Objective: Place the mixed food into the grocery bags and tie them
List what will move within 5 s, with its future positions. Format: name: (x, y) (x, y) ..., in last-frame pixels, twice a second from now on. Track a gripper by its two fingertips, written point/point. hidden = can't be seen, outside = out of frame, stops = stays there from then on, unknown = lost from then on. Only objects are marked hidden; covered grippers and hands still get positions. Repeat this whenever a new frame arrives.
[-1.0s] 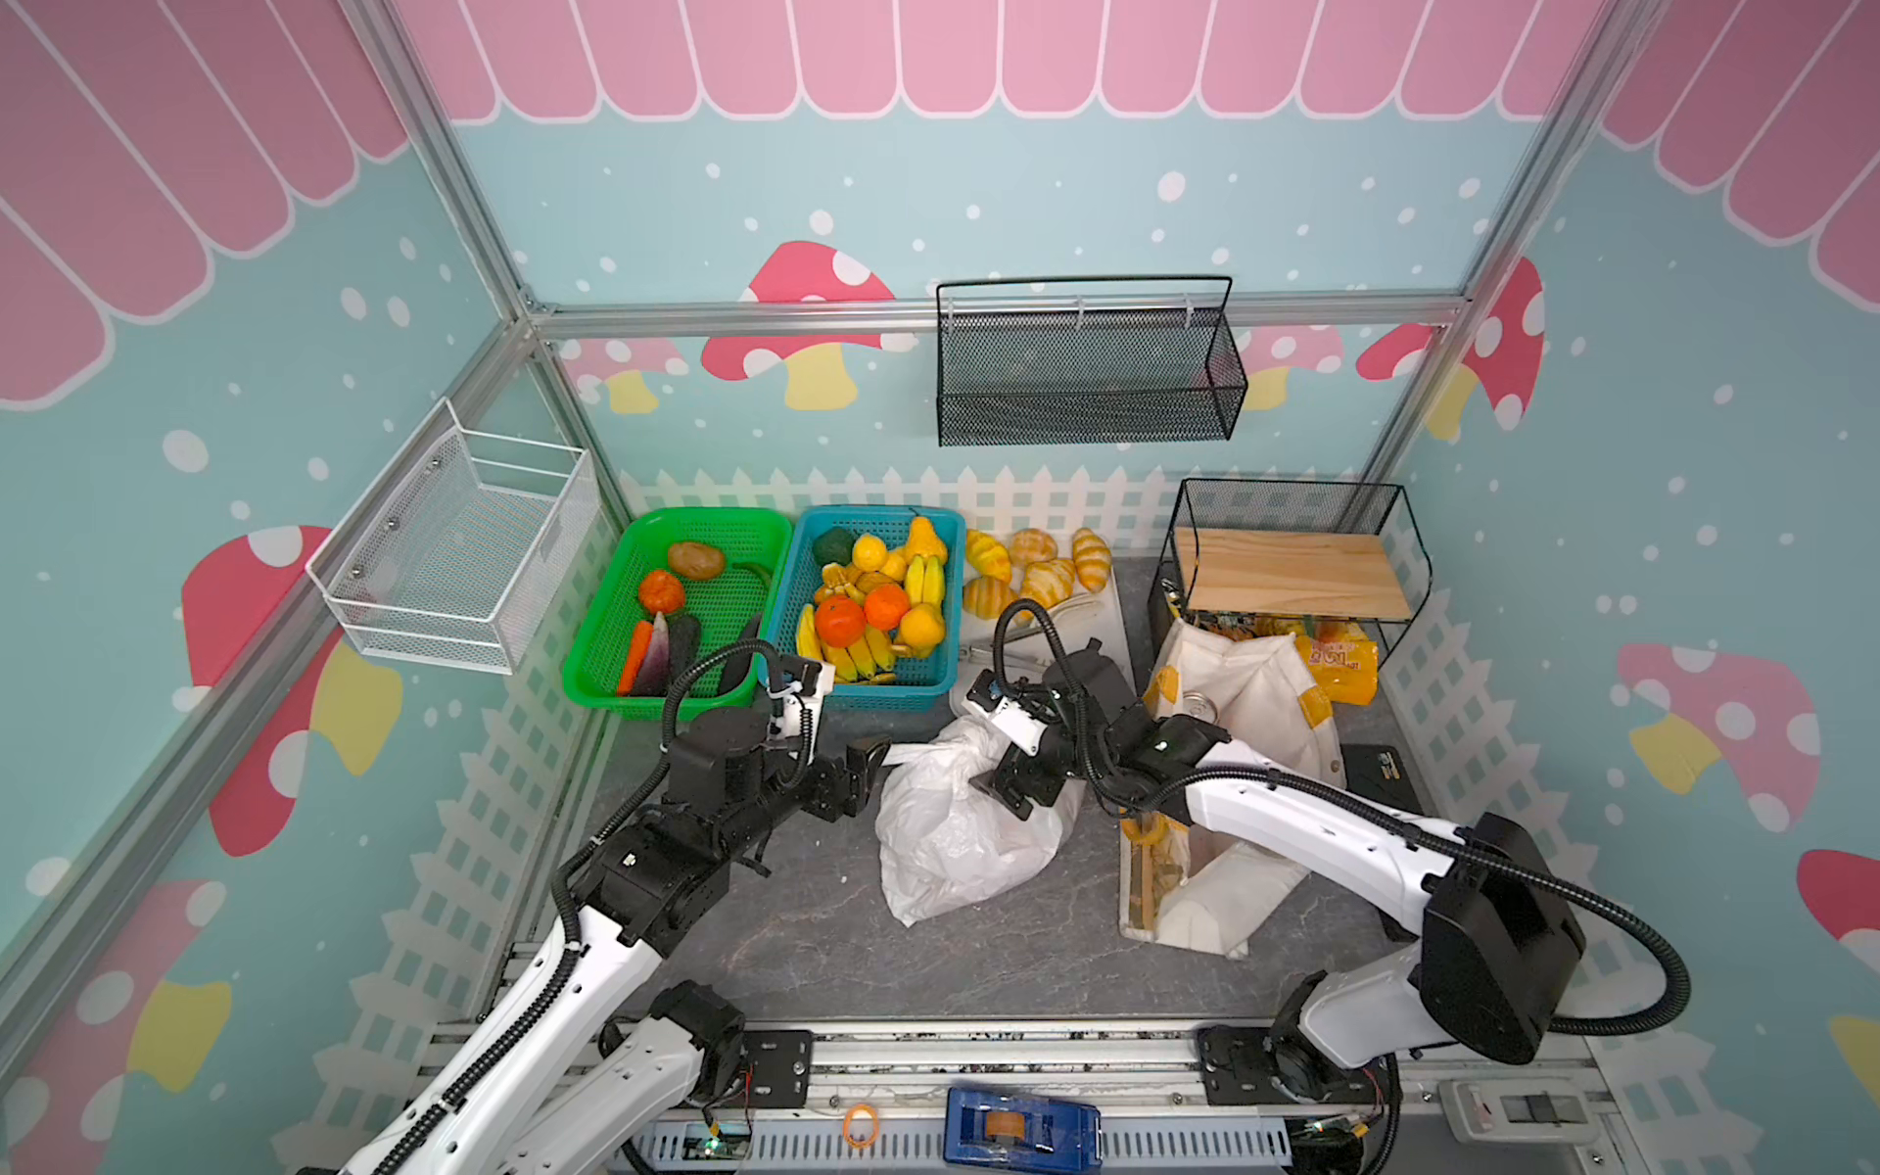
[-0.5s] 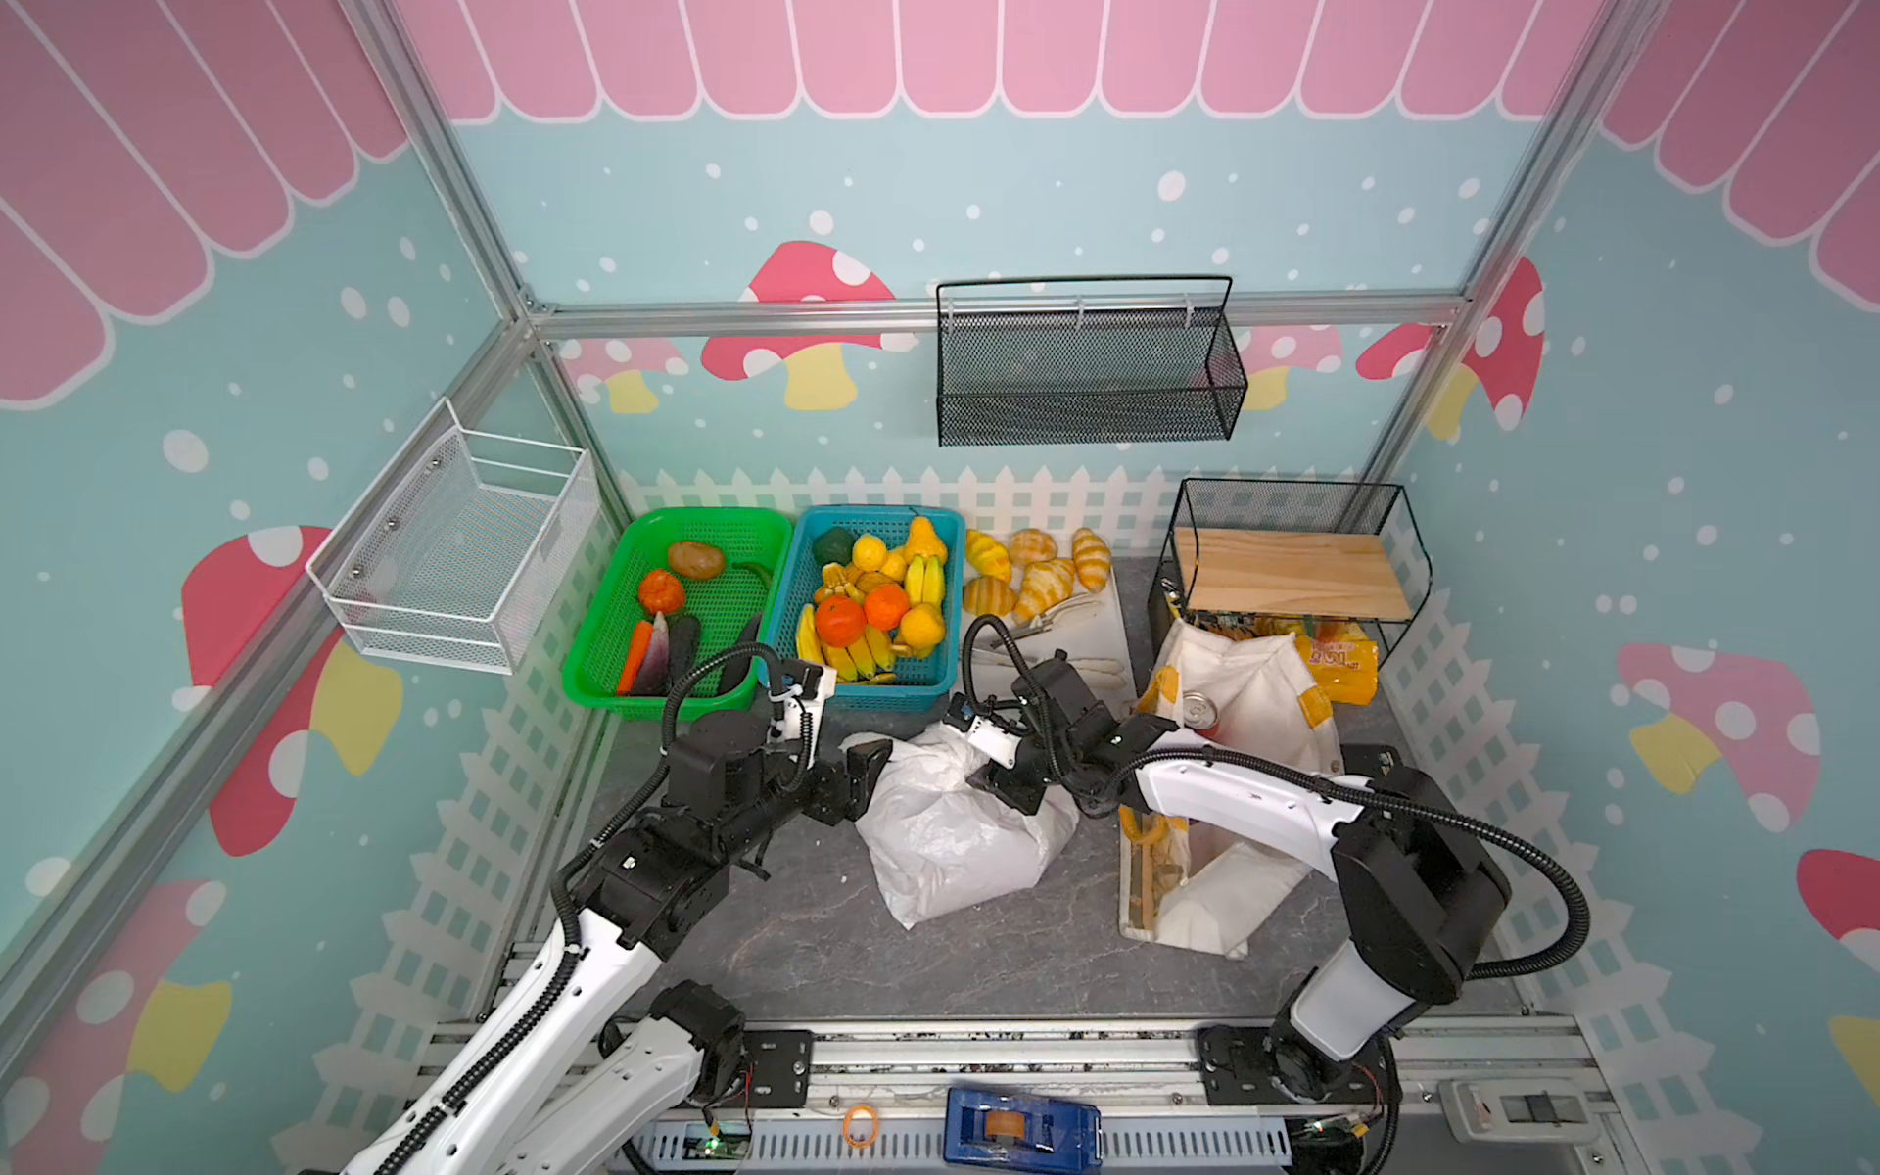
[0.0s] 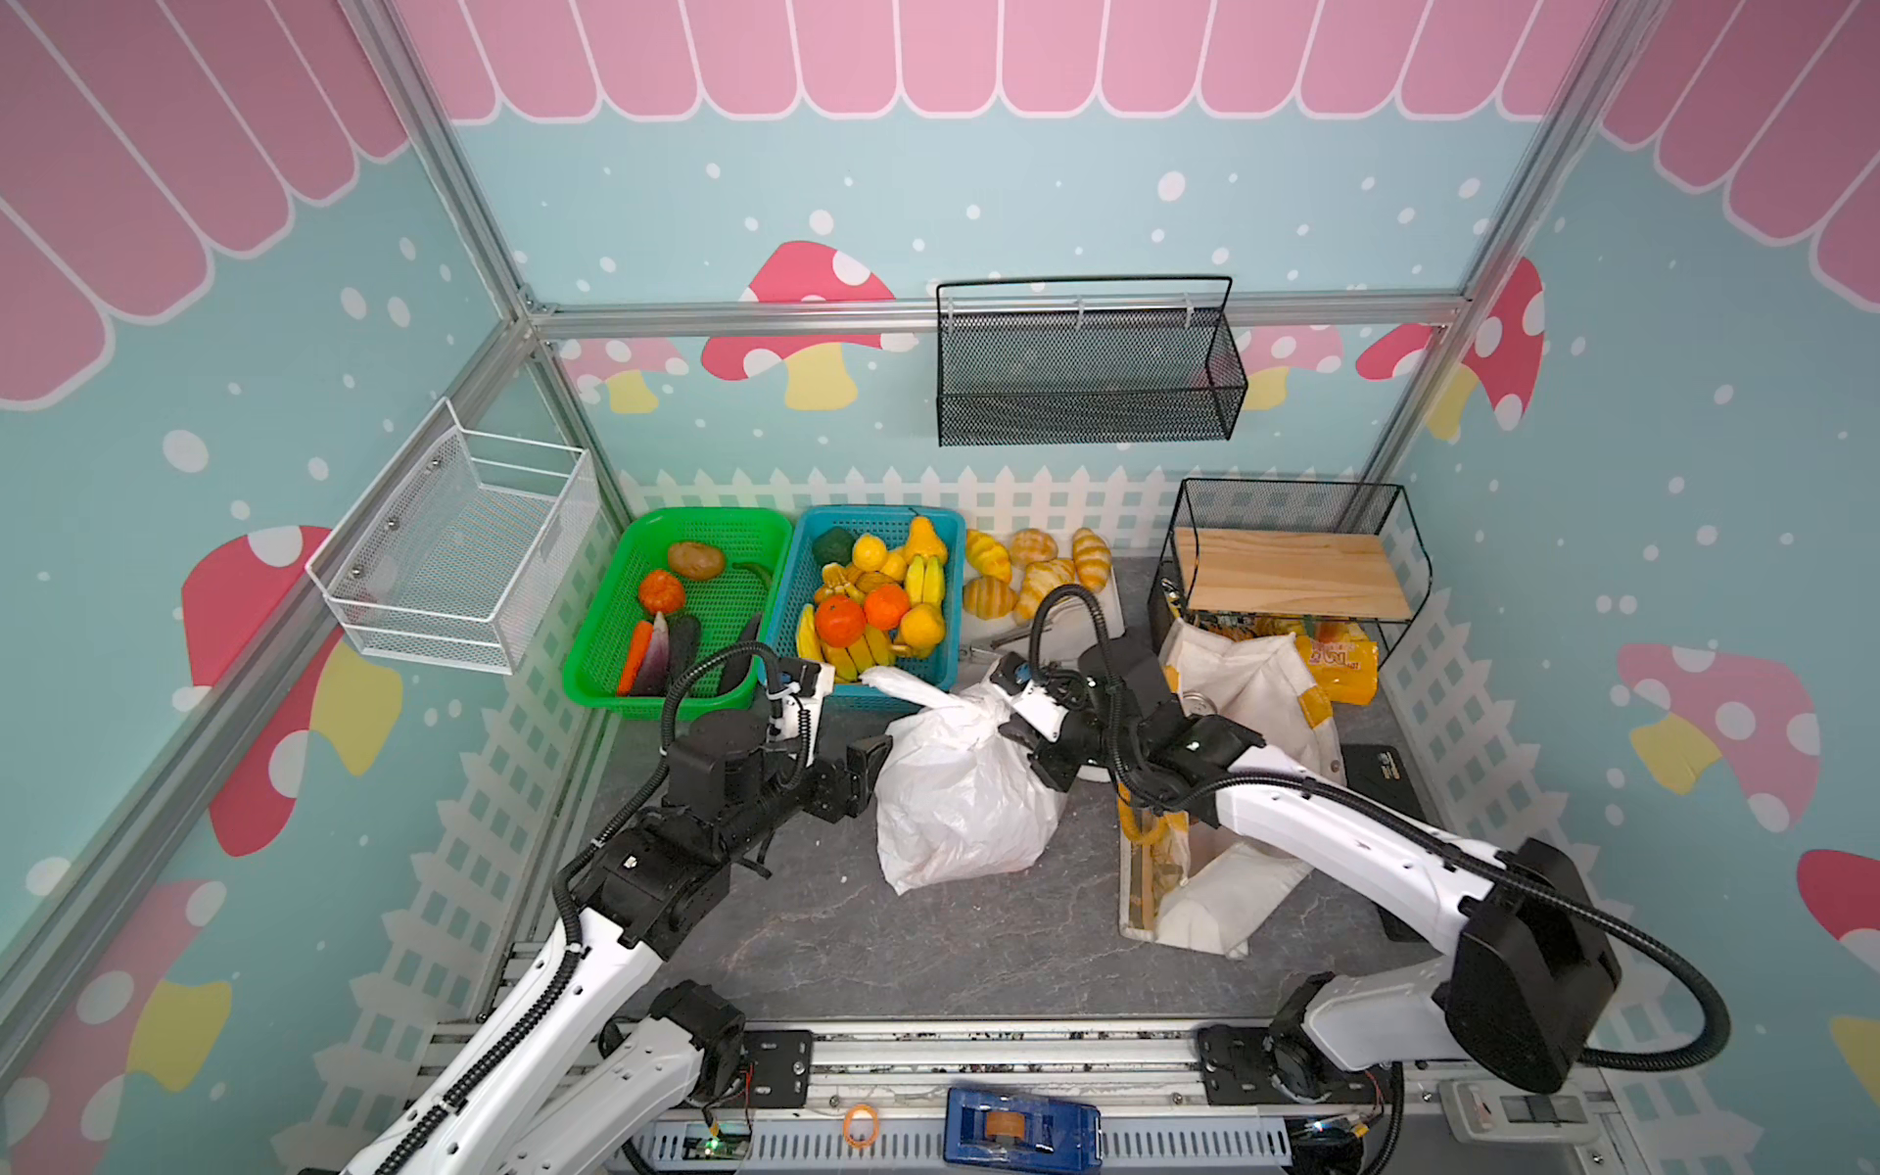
white plastic bag: (963, 787) (1087, 658) (1213, 573) (1232, 657) (1191, 725) (1161, 759) (1141, 766) (1131, 770) (1110, 773) (1073, 773) (1045, 773)
cream tote bag with yellow handles: (1228, 787) (1228, 787) (1228, 787) (1224, 789) (1206, 796) (1181, 801) (1159, 800) (1146, 800) (1120, 804) (1078, 808) (1047, 808)
robot's left gripper: (834, 720)/(890, 741) (854, 697)/(899, 710) (1050, 765)/(1094, 785) (1161, 769)/(1192, 777) (1132, 764)/(1133, 764) (1092, 773)/(1093, 773) (1063, 771)/(1063, 771) (1065, 768)/(1065, 768) (1042, 773)/(1042, 773) (980, 770)/(980, 770) (946, 773)/(946, 773)
robot's right gripper: (1002, 724)/(1002, 723) (1099, 589)/(1100, 589) (1302, 561)/(1303, 561) (1331, 638)/(1332, 637) (1244, 690)/(1244, 690) (1157, 762)/(1158, 762) (1125, 819)/(1125, 819) (1114, 698)/(1144, 690) (1107, 766)/(1125, 763) (1081, 716)/(1112, 704) (1065, 773)/(1082, 767)

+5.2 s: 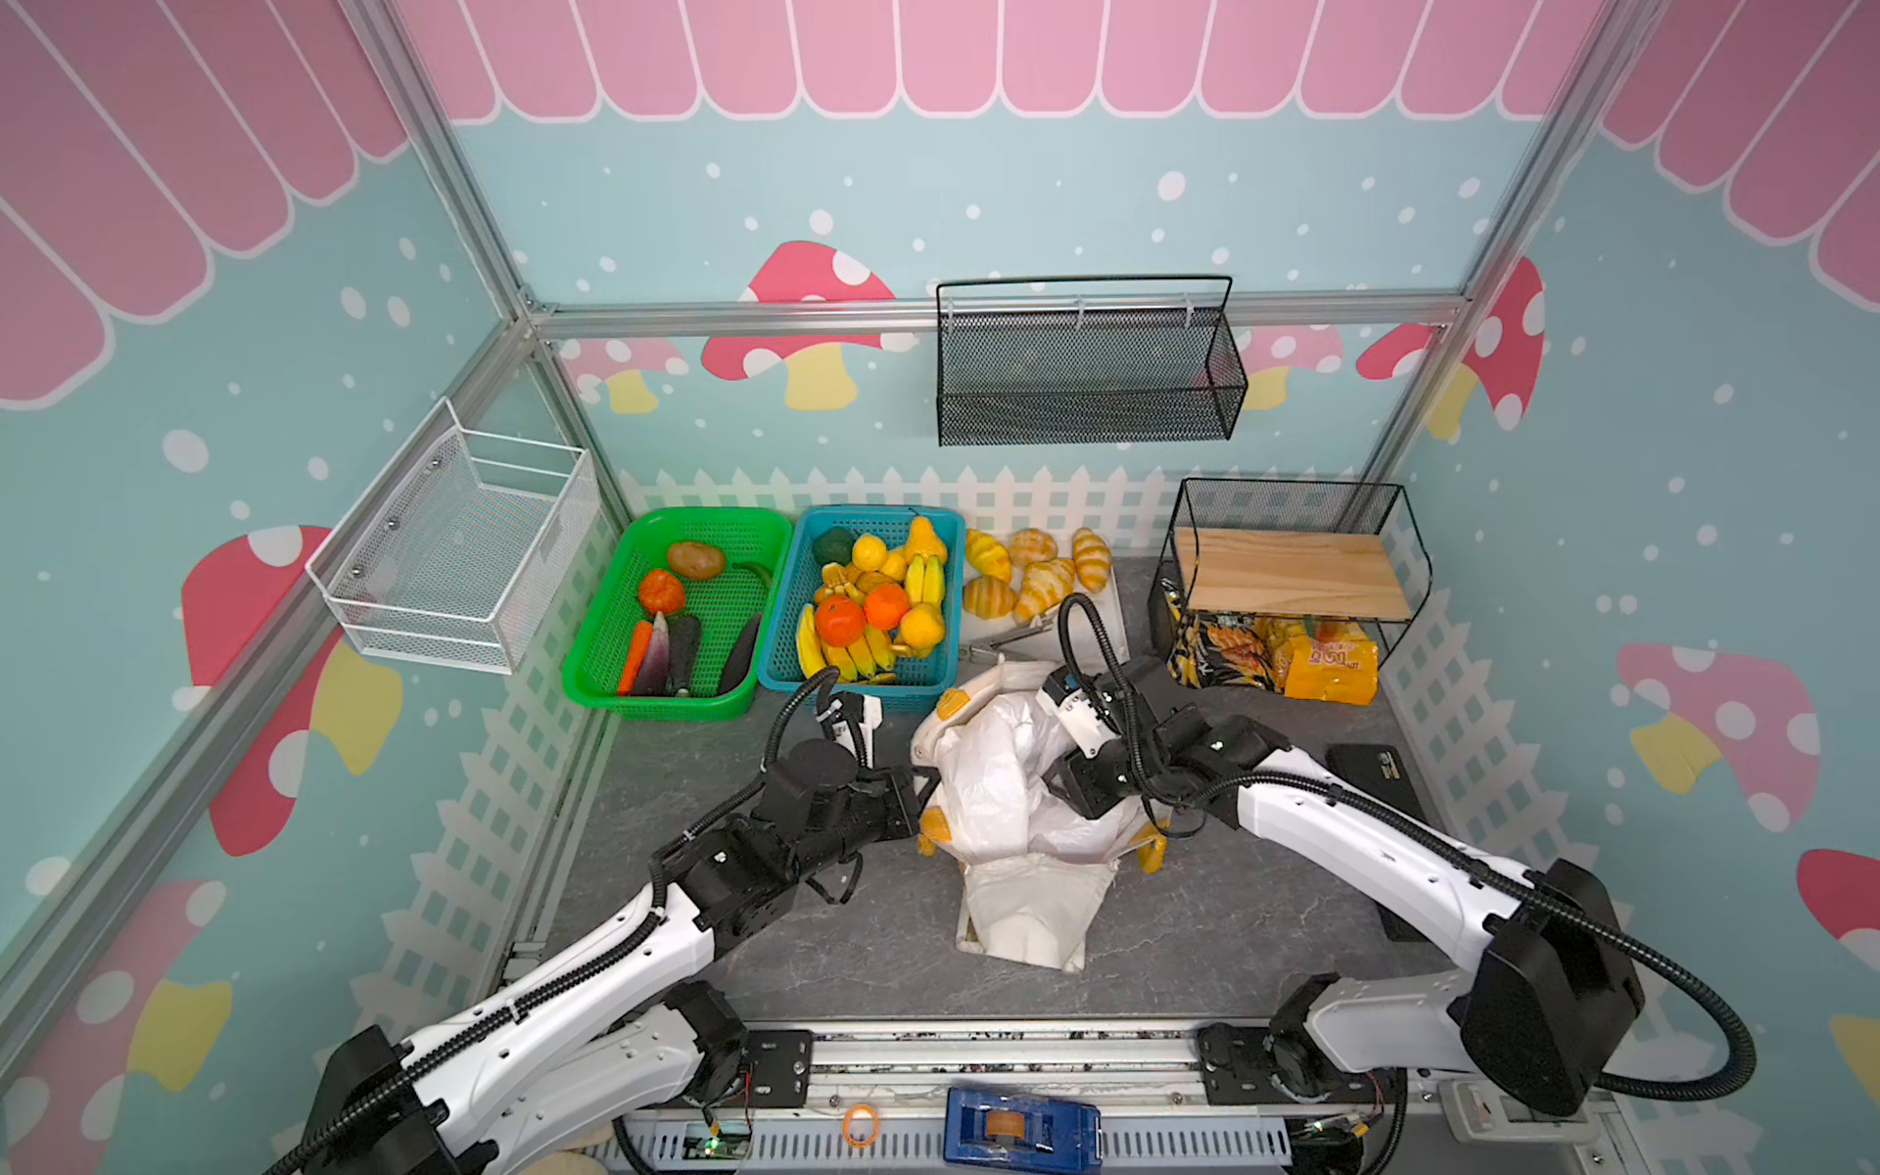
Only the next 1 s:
robot's left gripper: (936, 774)/(936, 774) (883, 762)/(917, 755) (727, 696)/(799, 675)
robot's right gripper: (1041, 777)/(1062, 768) (1141, 635)/(1206, 623) (1238, 704)/(1315, 719)

